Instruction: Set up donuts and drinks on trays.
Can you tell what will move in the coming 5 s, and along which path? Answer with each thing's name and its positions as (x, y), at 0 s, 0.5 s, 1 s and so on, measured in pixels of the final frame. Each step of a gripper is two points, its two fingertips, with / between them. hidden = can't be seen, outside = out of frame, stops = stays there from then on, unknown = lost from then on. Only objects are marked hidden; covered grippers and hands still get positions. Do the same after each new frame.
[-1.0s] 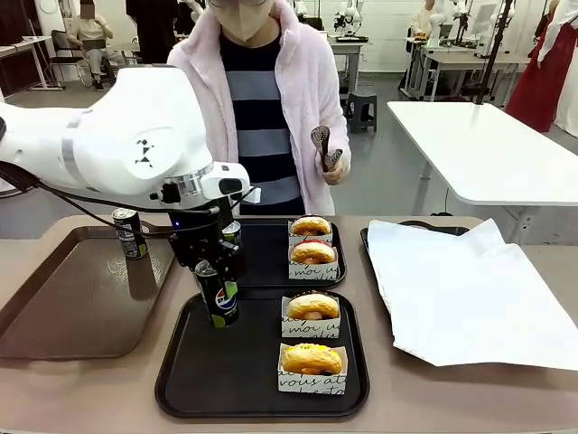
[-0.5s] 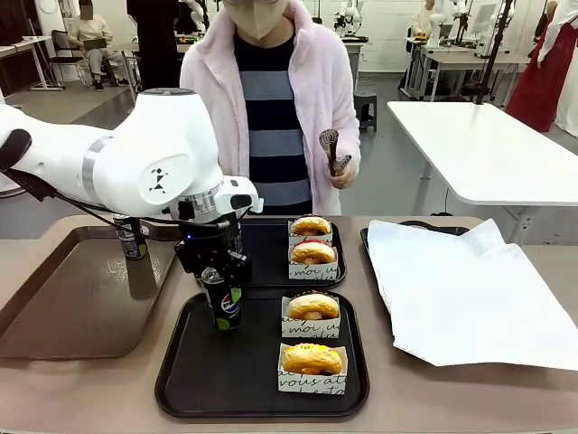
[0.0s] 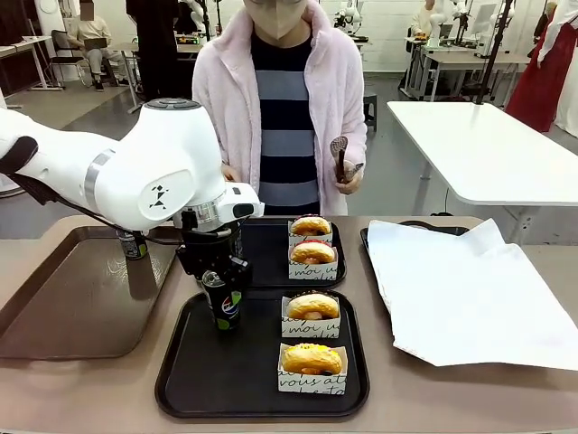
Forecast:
robot's left gripper: (236, 301)/(213, 292) (238, 304)/(208, 292) (241, 302)/(205, 287) (237, 286)/(198, 271) (230, 281)/(189, 266) (230, 282)/(188, 267) (209, 271)/(167, 260) (111, 242)/(66, 245) (107, 241)/(61, 244) (100, 241)/(61, 253) (39, 219)/(31, 252)

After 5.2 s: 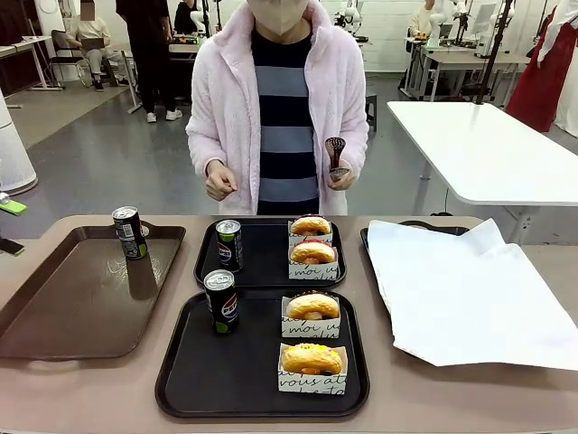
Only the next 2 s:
robot's left gripper: (21, 214)/(20, 251) outside stops

